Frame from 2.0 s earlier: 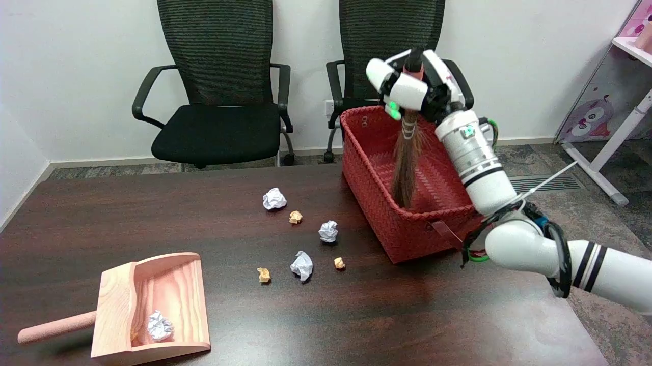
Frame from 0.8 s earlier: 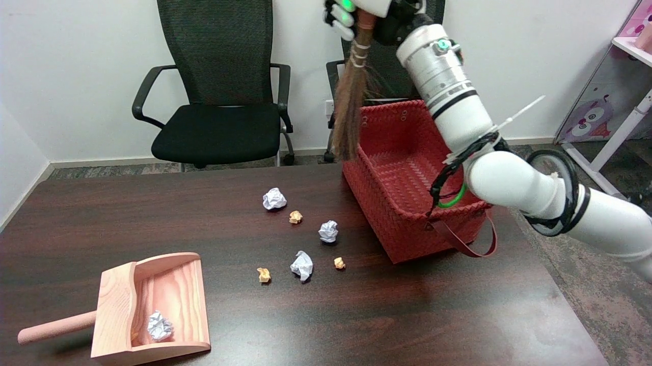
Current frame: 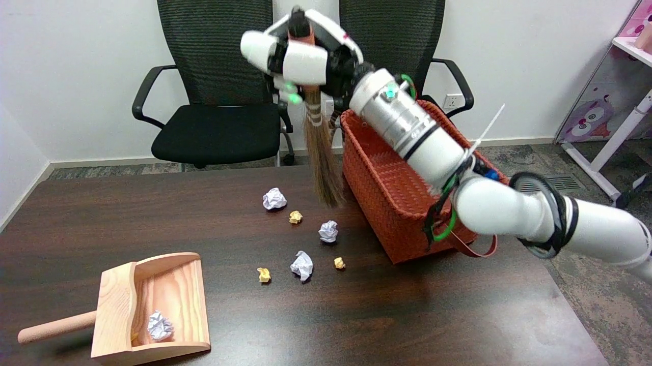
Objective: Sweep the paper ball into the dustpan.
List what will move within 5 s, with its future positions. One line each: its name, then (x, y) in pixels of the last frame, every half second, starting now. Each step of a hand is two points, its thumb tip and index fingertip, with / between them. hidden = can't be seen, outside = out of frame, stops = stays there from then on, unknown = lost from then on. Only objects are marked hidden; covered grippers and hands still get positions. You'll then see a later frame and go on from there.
small straw hand broom: (317, 118) (327, 151) (328, 175) (328, 198) (330, 217) (336, 220) (329, 224) (307, 223) (294, 212) (302, 204) (321, 201)
small white paper ball: (328, 232) (328, 232) (328, 232) (328, 232) (329, 231) (332, 230) hidden (298, 244) stops
small yellow paper ball: (339, 263) (339, 263) (339, 263) (339, 263) (339, 263) (339, 263) (339, 263) hidden (322, 270) stops
white five-fingered robot hand: (244, 44)/(281, 67) (255, 94)/(287, 106) (257, 131)/(287, 138) (259, 169)/(286, 170) (260, 201)/(285, 196) (258, 211)/(281, 202) (250, 213)/(276, 206) (237, 194)/(269, 196) (257, 148)/(280, 167) (266, 140)/(287, 160) (262, 162)/(287, 168)

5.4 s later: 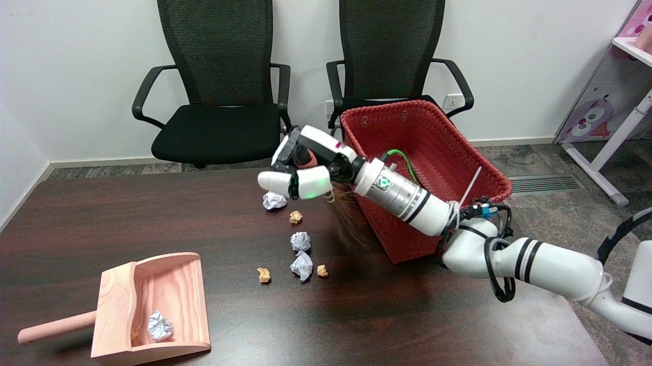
small straw hand broom: (336, 198) (322, 216) (309, 233) (288, 245) (263, 235) (257, 212) (273, 198) (290, 206) (283, 235) (250, 245) (229, 261)
small white paper ball: (301, 242) (299, 243) (297, 244) (281, 252) (239, 273) (221, 282) stops
large white paper ball: (302, 266) (302, 266) (302, 266) (290, 273) (255, 289) (239, 296) stops
small yellow paper ball: (264, 274) (264, 274) (264, 274) (263, 274) (235, 290) (216, 301) stops
small yellow paper ball: (322, 270) (321, 271) (320, 271) hidden (251, 316) stops
white five-fingered robot hand: (260, 179)/(286, 175) (243, 200)/(269, 195) (227, 221)/(253, 216) (213, 216)/(241, 217) (224, 161)/(252, 184) (266, 106)/(288, 140) (293, 90)/(314, 126) (263, 131)/(290, 163) (209, 187)/(239, 200) (157, 236)/(183, 244) (129, 269)/(152, 271)

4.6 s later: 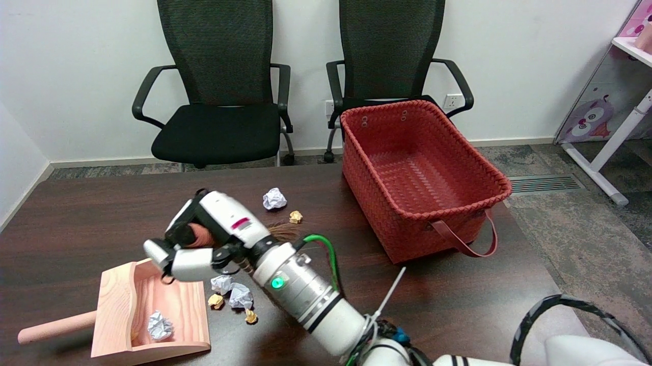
small straw hand broom: (242, 246) (226, 264) (209, 270) (193, 275) (177, 276) (168, 258) (190, 240) (218, 240) (226, 254) (207, 254) (191, 264)
small white paper ball: (221, 282) (221, 282) hidden hidden hidden (187, 287) (187, 287) (187, 287) (187, 287) (187, 287) hidden
large white paper ball: (239, 296) (239, 296) hidden hidden hidden (205, 306) (205, 306) hidden (205, 306) (205, 306) hidden
small yellow paper ball: (216, 301) (216, 301) (201, 304) (186, 307) (175, 310) (179, 307) stops
small yellow paper ball: (251, 316) (251, 316) hidden hidden hidden (219, 337) stops
white five-fingered robot hand: (147, 245)/(172, 253) (124, 274)/(147, 276) (109, 256)/(136, 262) (94, 238)/(125, 248) (91, 209)/(126, 228) (141, 137)/(175, 184) (181, 119)/(209, 171) (172, 154)/(206, 190) (127, 226)/(159, 232) (96, 272)/(124, 271) (74, 286)/(103, 282)

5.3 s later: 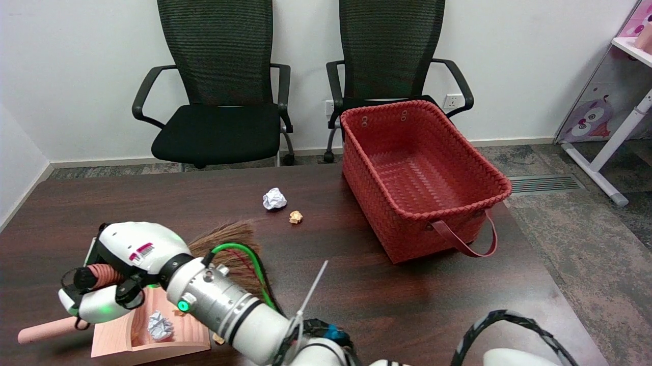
small straw hand broom: (181, 269) (173, 277) (165, 285) (148, 304) (134, 291) (124, 275) (141, 265) (166, 262) (185, 259) (200, 261) (199, 278)
crumpled white paper ball: (160, 326) (160, 326) (160, 326) (159, 327) (147, 335) hidden (143, 338) stops
small yellow paper ball: (180, 307) hidden hidden hidden hidden (155, 311) hidden (155, 311) stops
white five-fingered robot hand: (61, 294)/(90, 289) (57, 288)/(85, 286) (54, 283)/(80, 283) (42, 269)/(70, 273) (17, 242)/(53, 248) (2, 212)/(46, 226) (19, 207)/(60, 218) (51, 211)/(87, 221) (74, 216)/(99, 228) (87, 223)/(104, 237) (79, 238)/(99, 248)

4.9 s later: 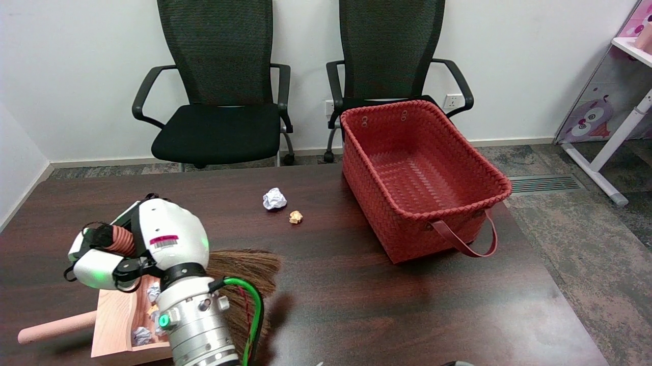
small straw hand broom: (200, 277) (197, 283) (194, 290) (191, 297) (184, 290) (164, 274) (145, 264) (161, 254) (185, 260) (201, 272) (202, 282)
white five-fingered robot hand: (78, 238)/(99, 247) (81, 241)/(102, 251) (85, 243)/(104, 256) (88, 246)/(107, 260) (89, 238)/(108, 255) (71, 216)/(97, 238) (56, 190)/(94, 212) (68, 186)/(104, 205) (91, 202)/(120, 217) (110, 238)/(131, 247) (116, 266)/(131, 271)

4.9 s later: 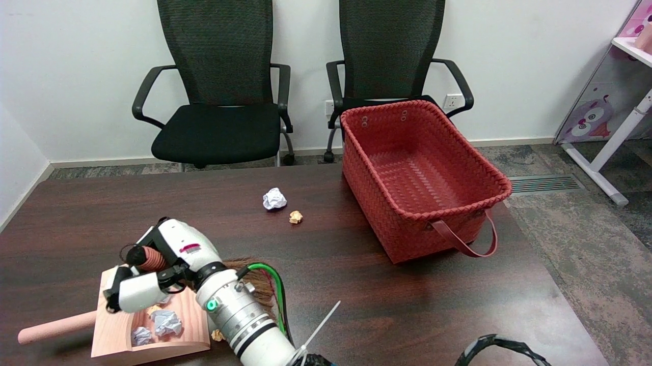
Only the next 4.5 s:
small straw hand broom: (208, 279) (181, 297) (155, 284) (150, 258) (187, 229) (218, 202) (249, 176) (261, 167) (274, 158) (281, 156)
small yellow paper ball: (218, 336) hidden (178, 339) stops
white five-fingered robot hand: (120, 270)/(134, 273) (98, 250)/(117, 261) (99, 207)/(124, 231) (146, 163)/(160, 207) (164, 134)/(191, 175) (176, 118)/(208, 153) (188, 102)/(226, 130) (195, 109)/(231, 131) (202, 115)/(235, 131) (202, 130)/(233, 138)

